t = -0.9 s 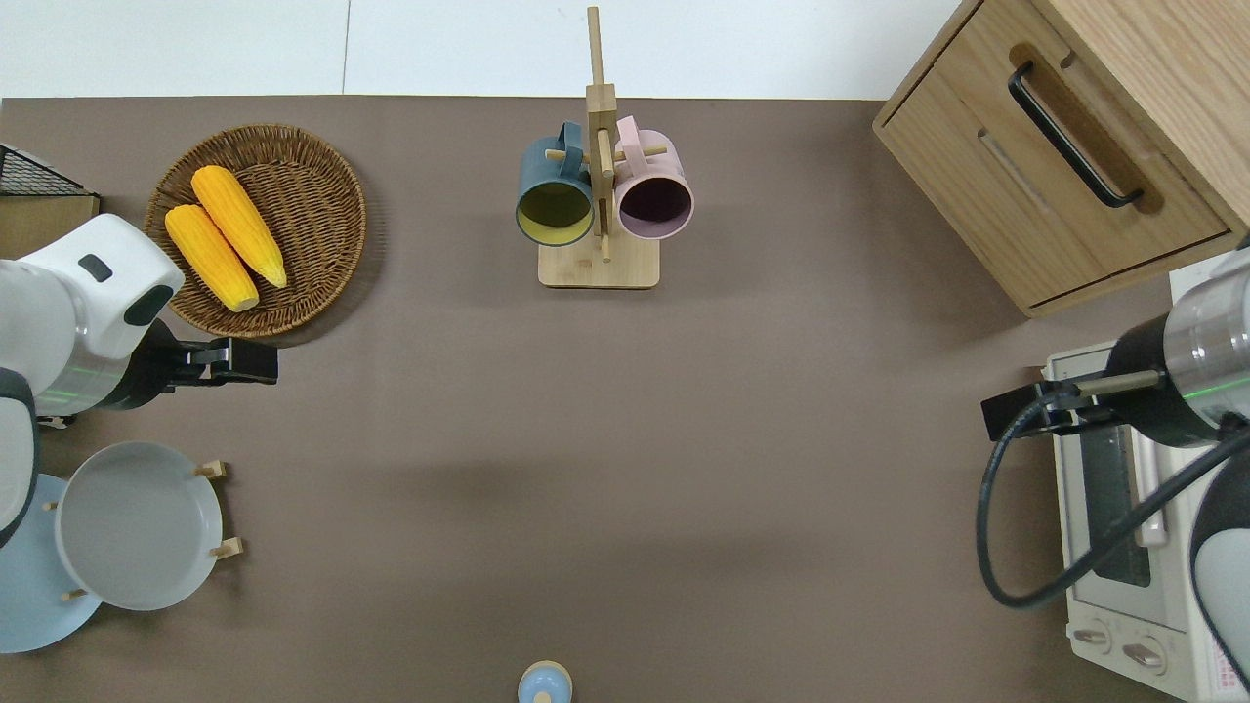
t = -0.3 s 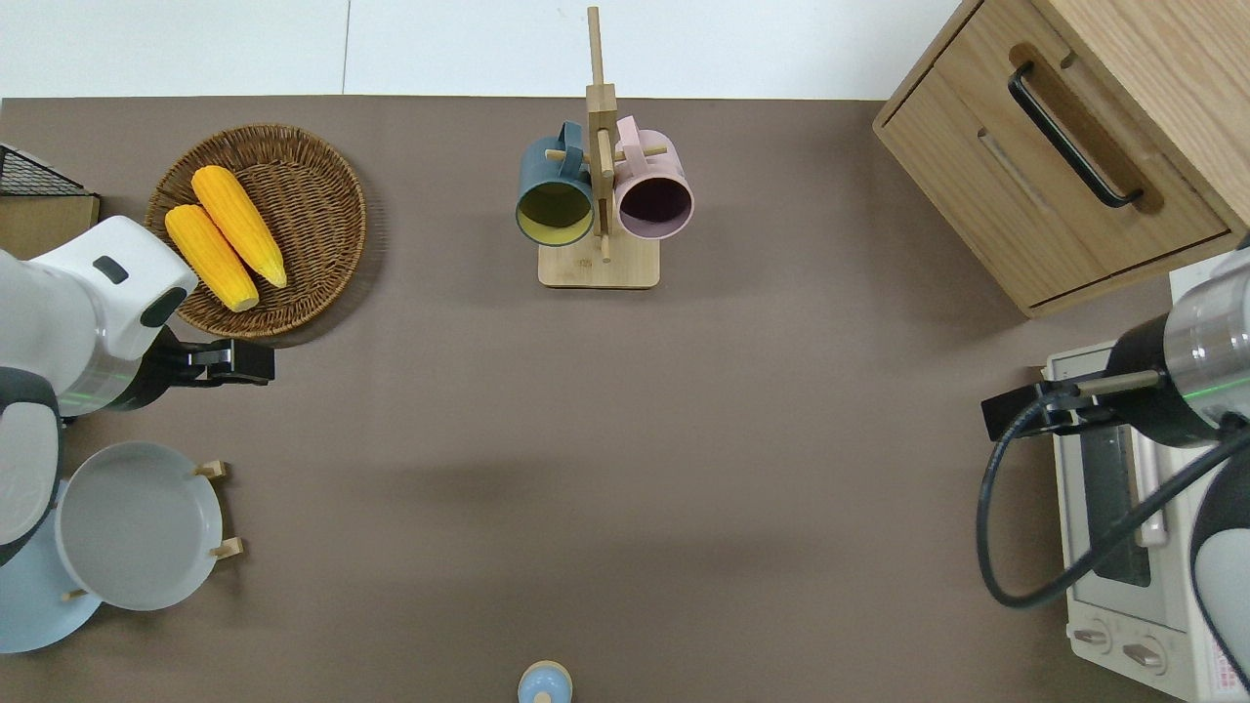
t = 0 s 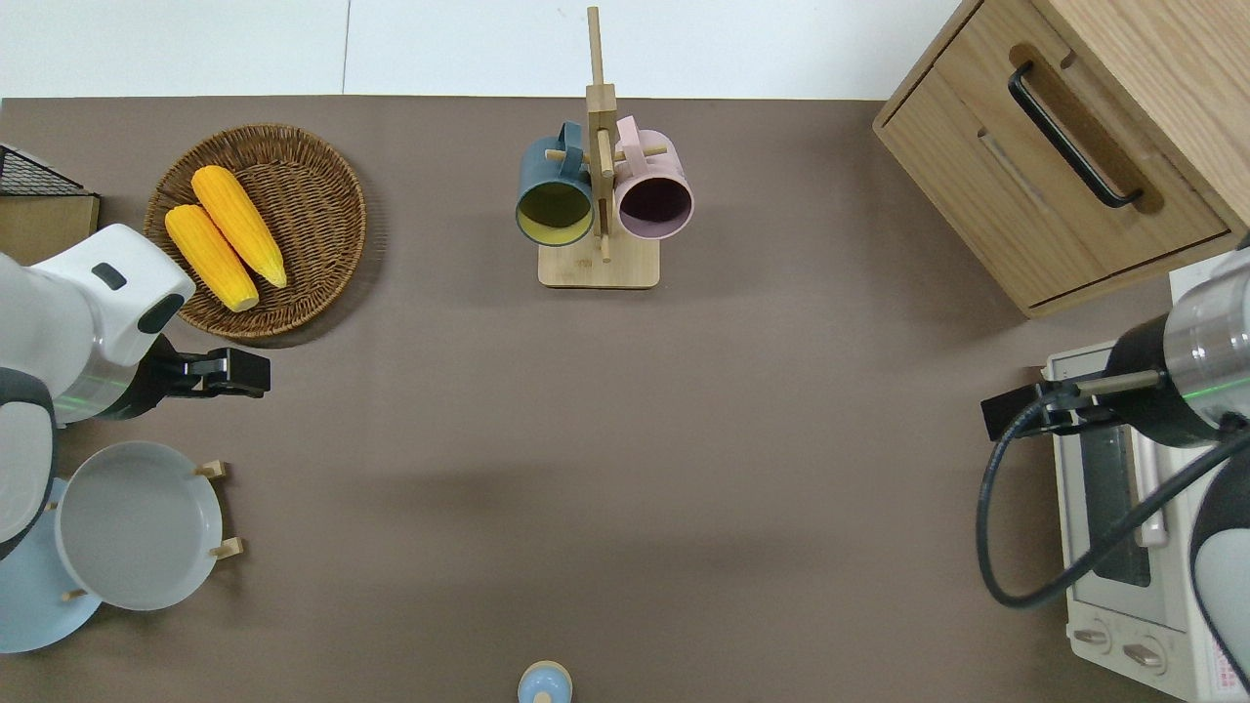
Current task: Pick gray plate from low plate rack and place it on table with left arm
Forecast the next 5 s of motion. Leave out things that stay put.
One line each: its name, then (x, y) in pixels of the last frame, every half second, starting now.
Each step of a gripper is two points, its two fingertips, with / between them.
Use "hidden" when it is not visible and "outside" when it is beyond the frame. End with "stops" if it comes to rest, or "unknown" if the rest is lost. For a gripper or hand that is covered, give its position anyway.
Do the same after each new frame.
gray plate: (139, 525) (139, 525) (139, 525) (139, 525) (137, 524) (123, 518) (107, 508) (177, 495) (305, 498) (367, 516) (387, 519)
left gripper: (268, 363)/(264, 392) (223, 403)/(210, 431) (178, 447)/(156, 473) (150, 484)/(129, 508) (130, 501)/(107, 526) (107, 492)/(77, 518) (79, 480)/(47, 504) (120, 466)/(104, 490) (234, 472)/(228, 499) (308, 490)/(299, 516) (323, 483)/(322, 517)

